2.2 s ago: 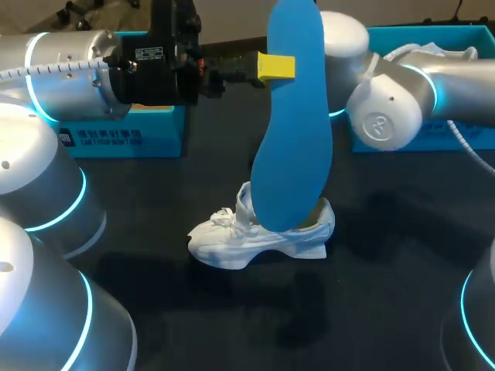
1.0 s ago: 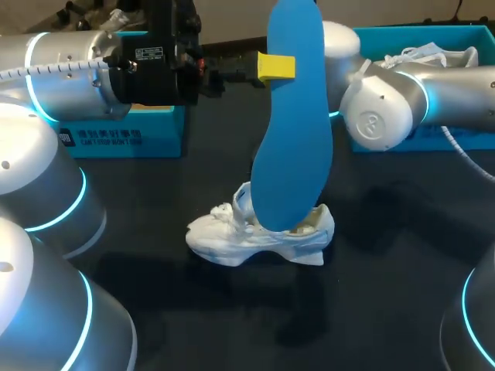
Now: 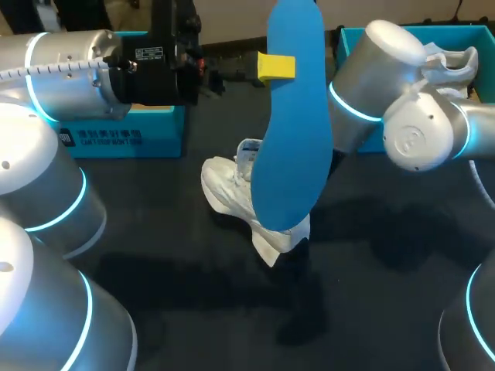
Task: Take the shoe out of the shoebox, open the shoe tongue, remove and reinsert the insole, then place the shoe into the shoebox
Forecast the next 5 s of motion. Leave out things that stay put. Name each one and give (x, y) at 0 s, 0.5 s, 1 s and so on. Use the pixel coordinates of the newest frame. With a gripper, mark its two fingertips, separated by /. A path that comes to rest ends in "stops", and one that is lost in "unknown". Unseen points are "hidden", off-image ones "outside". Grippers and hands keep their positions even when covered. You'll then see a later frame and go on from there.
white sneaker: (259, 202) (267, 200) (275, 199) (271, 209) (267, 216) stops
robot's right gripper: (280, 213)/(280, 212) (283, 213)/(284, 213) (293, 218)/(295, 218) (285, 226)/(286, 226) (279, 232)/(287, 232) (268, 221)/(301, 229) (279, 217)/(312, 226) (275, 207)/(308, 220) (288, 188)/(316, 205) (295, 191)/(322, 208) (290, 178)/(313, 198)

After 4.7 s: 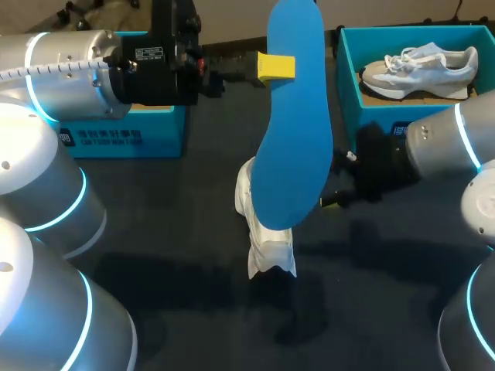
blue and black insole: (294, 118) (294, 118) (294, 118) (294, 118) (294, 118) (294, 113) (284, 103) (279, 103) (274, 103) (265, 123) (259, 140)
robot's left gripper: (296, 68)/(295, 67) (296, 68)/(295, 67) (296, 68)/(295, 67) (296, 68)/(295, 67) (296, 68)/(295, 67) (297, 71)/(297, 71) (283, 84)/(283, 86) (263, 97)/(263, 100) (266, 98)/(265, 101) (260, 117)/(260, 120) (251, 151)/(251, 153)
robot's right gripper: (294, 184)/(319, 202) (292, 172)/(313, 192) (306, 154)/(318, 174) (317, 145)/(322, 167) (316, 147)/(321, 168) (318, 142)/(322, 166) stops

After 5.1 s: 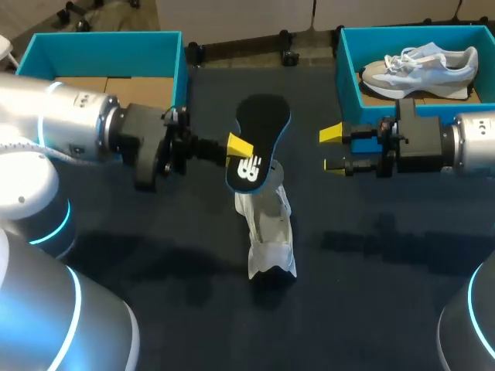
blue and black insole: (258, 143) (265, 150) (273, 157) (285, 162) (293, 161) (299, 160) (308, 169) (308, 175) (309, 175) (307, 176) (305, 177)
robot's left gripper: (251, 154)/(251, 155) (259, 169)/(258, 170) (276, 174)/(276, 175) (291, 179)/(290, 179) (294, 186)/(293, 187) (294, 174)/(284, 191) (290, 157)/(269, 185) (302, 135)/(269, 165) (310, 118)/(266, 143) (315, 110)/(263, 124) (322, 103)/(266, 107)
robot's right gripper: (320, 139)/(324, 164) (315, 135)/(319, 161) (297, 132)/(301, 158) (289, 138)/(291, 152) (289, 145)/(289, 147) (297, 147)/(297, 148) (304, 156)/(305, 157) (305, 163)/(305, 164) (306, 164)/(306, 166) stops

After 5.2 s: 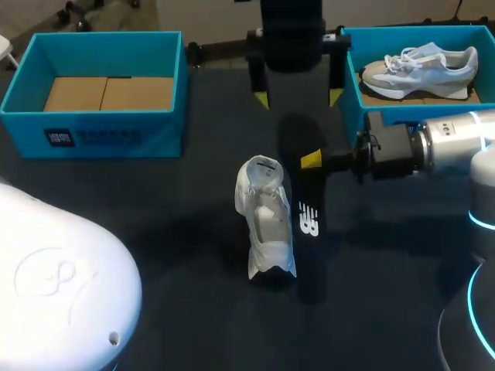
blue and black insole: (304, 177) (306, 176) (308, 174) (311, 172) (317, 172) (319, 172) (320, 170) (319, 169) (310, 171) (295, 177) (287, 183)
robot's left gripper: (328, 100)/(272, 103) (336, 102)/(280, 104) (333, 95)/(278, 105) (316, 96)/(266, 117) (294, 109)/(251, 135) (282, 114)/(251, 146) (269, 122)/(253, 154) (260, 129)/(261, 161) (263, 139)/(265, 168) (280, 134)/(281, 162) (288, 142)/(288, 159)
robot's right gripper: (301, 165)/(302, 166) (300, 164)/(300, 165) (303, 161)/(303, 163) (310, 159)/(310, 160) (314, 157)/(314, 158) (316, 156)/(316, 157) (317, 156)/(318, 157) (317, 153)/(317, 155) (306, 156)/(306, 158) (290, 164)/(290, 166) (283, 164)/(283, 166)

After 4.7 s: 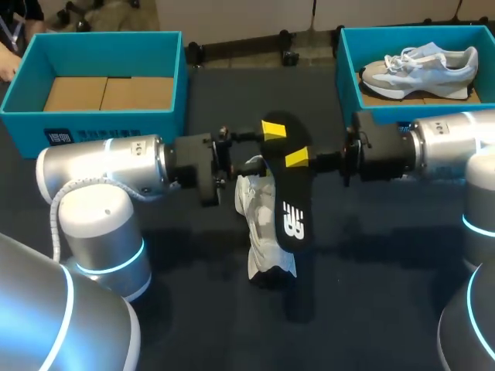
blue and black insole: (288, 180) (286, 184) (284, 188) (281, 195) (273, 202) (271, 208) (271, 211) (270, 221) (262, 223) (254, 228) (256, 239)
robot's left gripper: (285, 133)/(285, 161) (289, 147)/(288, 155) (290, 156)/(289, 158) (286, 162)/(287, 164) (282, 171)/(282, 173) (280, 175)/(280, 178) (285, 179)/(285, 182) (285, 193)/(285, 197) (276, 197)/(276, 200) (270, 204)/(270, 207) (270, 215)/(270, 218)
robot's right gripper: (285, 164)/(286, 165) (282, 165)/(282, 167) (282, 165)/(283, 171) (303, 163)/(310, 184) (317, 169)/(331, 173) (319, 169)/(335, 168) (321, 171)/(337, 162) (330, 199)/(343, 167) (330, 195)/(343, 162) (332, 215)/(339, 170) (328, 234)/(331, 190)

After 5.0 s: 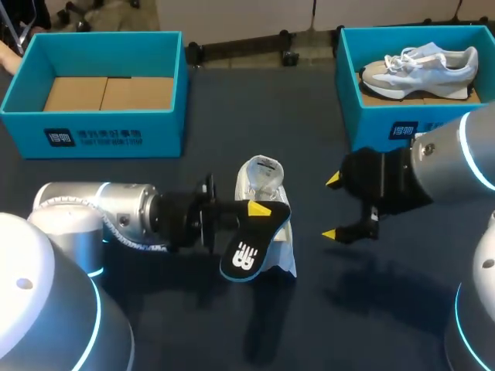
blue and black insole: (256, 239) (251, 243) (246, 250) (243, 254) (244, 256) (251, 253) (252, 257) (249, 265) (245, 266) (242, 267) (239, 267)
robot's left gripper: (270, 215)/(270, 218) (264, 220)/(264, 223) (259, 226)/(259, 229) (257, 229)/(257, 232) (258, 231)/(258, 234) (268, 229)/(268, 232) (269, 233)/(269, 236) (265, 242)/(265, 245) (261, 239)/(262, 242) (257, 239)/(257, 242) (254, 241)/(255, 244)
robot's right gripper: (328, 234)/(331, 190) (318, 230)/(322, 187) (319, 238)/(314, 193) (310, 241)/(301, 198) (305, 242)/(296, 202) (314, 246)/(305, 206) (319, 247)/(309, 207) stops

